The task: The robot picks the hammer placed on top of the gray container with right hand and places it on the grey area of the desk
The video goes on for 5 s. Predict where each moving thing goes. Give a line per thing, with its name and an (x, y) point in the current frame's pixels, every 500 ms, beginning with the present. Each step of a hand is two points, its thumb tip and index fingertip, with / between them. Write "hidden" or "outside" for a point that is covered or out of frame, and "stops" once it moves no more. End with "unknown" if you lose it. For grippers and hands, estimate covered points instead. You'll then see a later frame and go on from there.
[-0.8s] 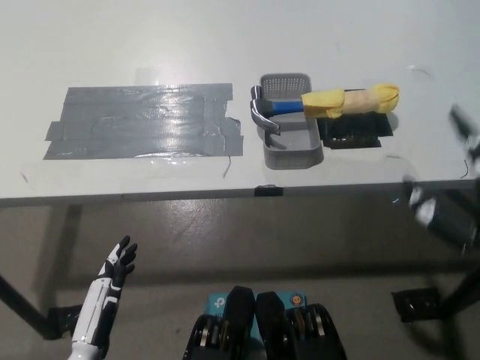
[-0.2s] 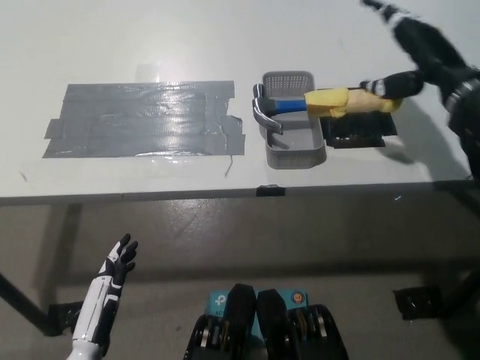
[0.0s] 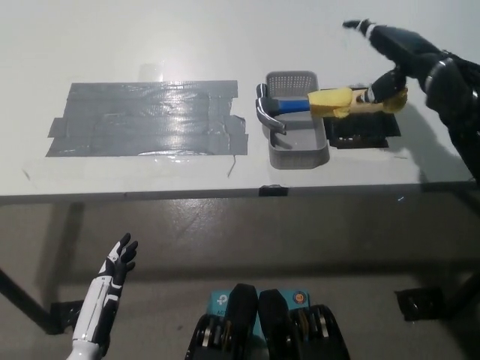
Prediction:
hammer with yellow-wrapped handle: (326, 104) (326, 104) (326, 104) (326, 104) (326, 104) (326, 104) (326, 104) (324, 103) (320, 97) (315, 53) (288, 11)
left robot hand: (108, 259)/(128, 234) (108, 254)/(128, 230) (109, 250)/(129, 225) (111, 248)/(131, 223) (113, 246)/(133, 221) (112, 244)/(133, 219) (112, 240)/(133, 216) (112, 238)/(134, 213) (114, 231)/(136, 207) (115, 227)/(137, 203) (117, 225)/(139, 201)
right robot hand: (358, 99)/(343, 25) (355, 110)/(329, 51) (344, 114)/(320, 67) (347, 121)/(326, 75) (346, 124)/(328, 77) (336, 121)/(321, 70) (336, 132)/(324, 80) (326, 129)/(315, 83) (321, 121)/(309, 83) (314, 76)/(303, 27) (286, 37)/(282, 3)

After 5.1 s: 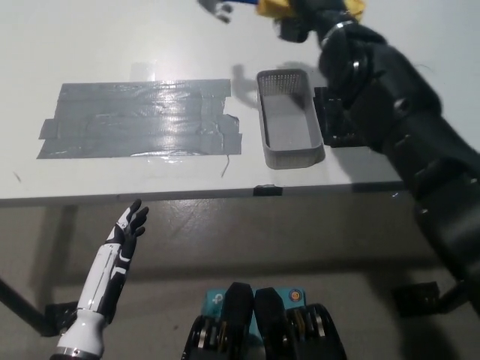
hammer with yellow-wrapped handle: (281, 4) (157, 82) (161, 102) (188, 124) (200, 136) stops
left robot hand: (117, 224)/(139, 200) (127, 225)/(149, 201) (129, 224)/(152, 200) (132, 219)/(155, 194) (135, 215)/(157, 190) (136, 214)/(159, 190) (147, 208)/(171, 183) (155, 206)/(179, 183) (155, 214)/(179, 192) (155, 219)/(179, 198) (145, 233)/(167, 211)
right robot hand: (279, 30)/(277, 0) (169, 104)/(151, 60) (171, 123)/(153, 82) (193, 145)/(172, 93) (205, 154)/(183, 96) (174, 120)/(173, 61) outside outside (360, 65)/(390, 0) (401, 171)/(437, 93) (360, 285)/(394, 203)

